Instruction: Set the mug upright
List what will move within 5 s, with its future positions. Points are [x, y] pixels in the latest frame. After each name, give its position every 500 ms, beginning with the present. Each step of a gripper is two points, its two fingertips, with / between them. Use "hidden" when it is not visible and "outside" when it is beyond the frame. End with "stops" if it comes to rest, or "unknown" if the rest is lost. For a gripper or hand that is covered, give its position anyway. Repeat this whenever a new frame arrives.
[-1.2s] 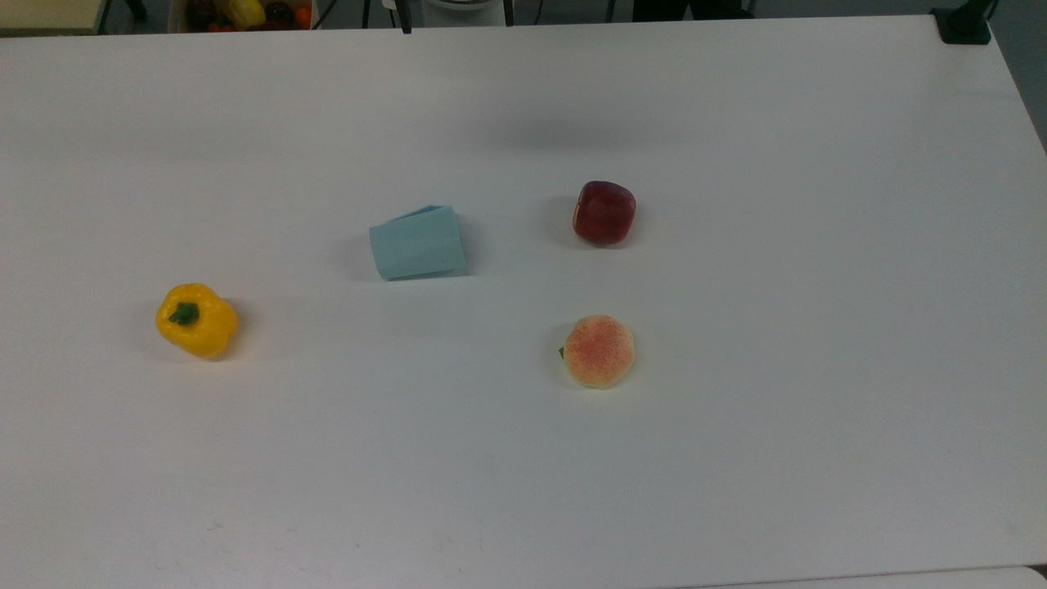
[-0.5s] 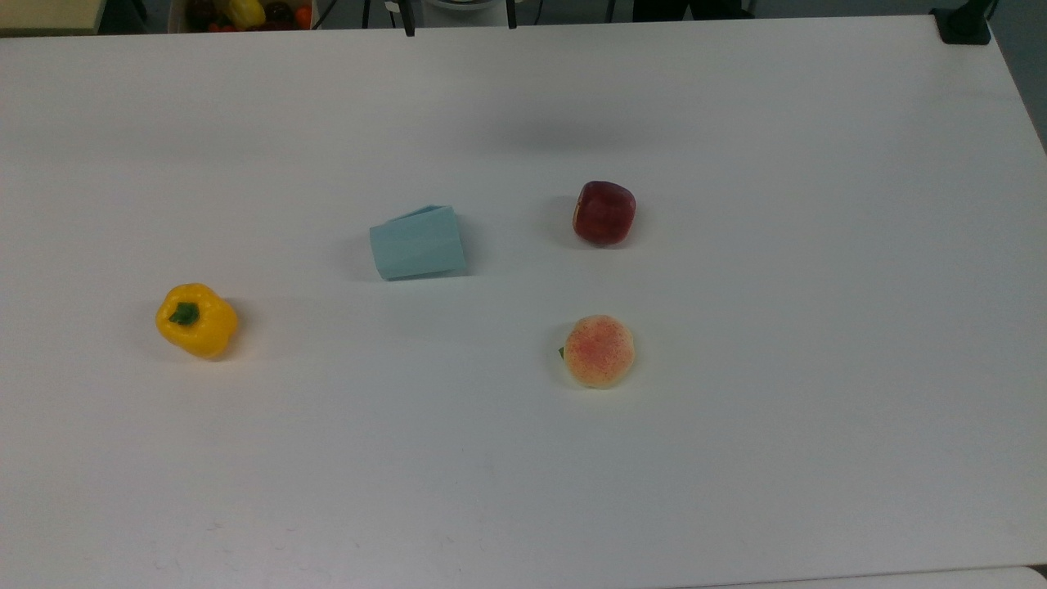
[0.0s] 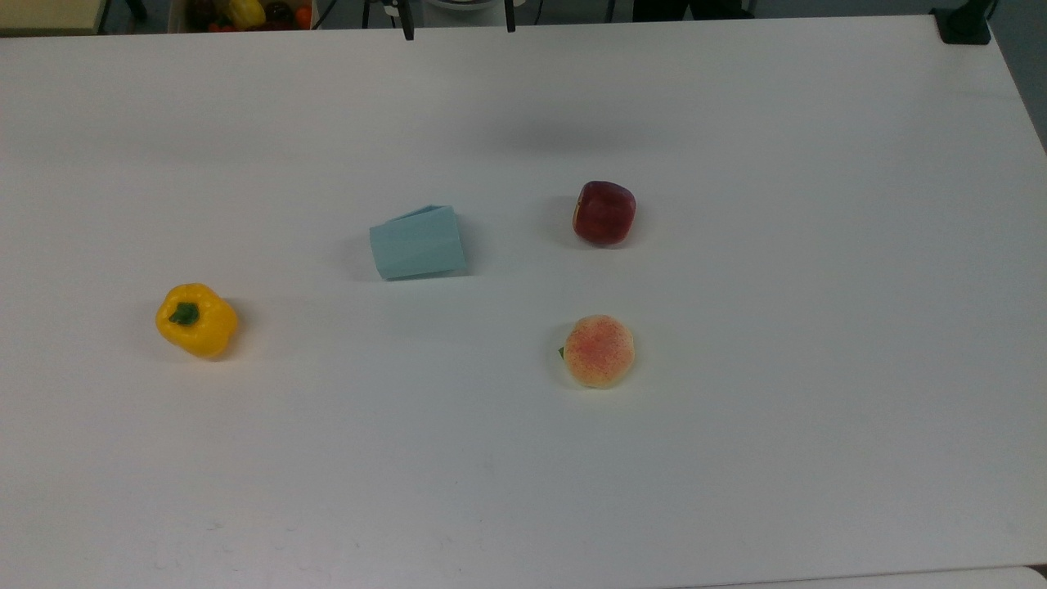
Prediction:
light blue faceted mug: [419, 244] [419, 244] [419, 244] [419, 244] [419, 244] [419, 243] [402, 245] [389, 246] [402, 235] [409, 220] [389, 228]
gripper: [412, 35]/[503, 27] [395, 73]/[484, 69] [425, 146]/[506, 142] [432, 191]/[502, 197] [419, 207]/[482, 214] [395, 216]/[455, 226] [360, 220]/[419, 231] [360, 227]/[391, 233] [371, 222]/[377, 224] [388, 219]/[396, 219] [353, 243]/[360, 242]

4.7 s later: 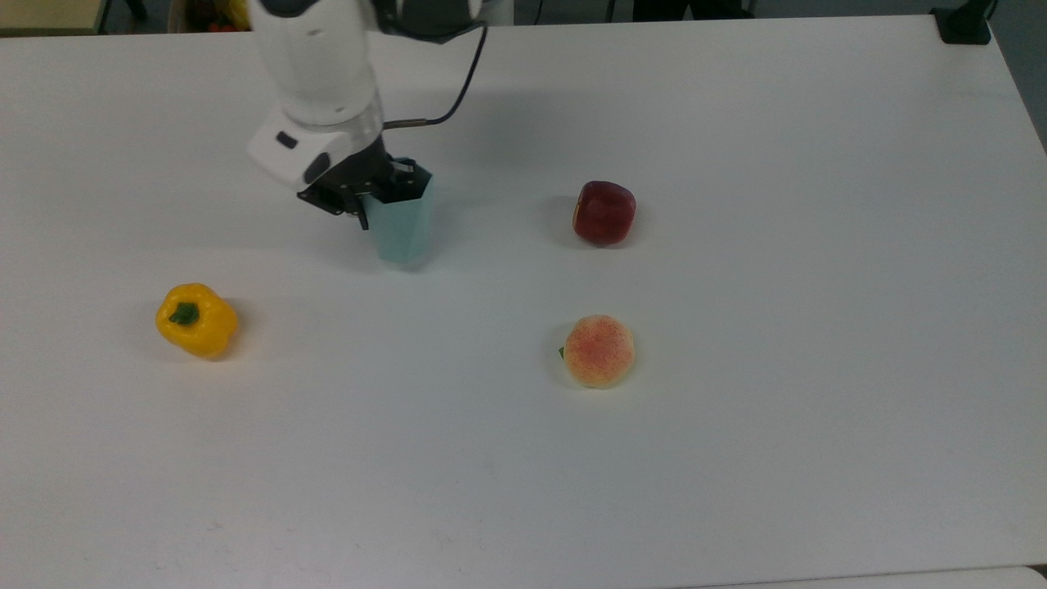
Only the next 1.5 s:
light blue faceted mug: [399, 218] [382, 237] [384, 239] [394, 242]
gripper: [368, 224]/[375, 223] [353, 252]/[360, 251] [346, 254]/[387, 247] [359, 200]/[437, 187]

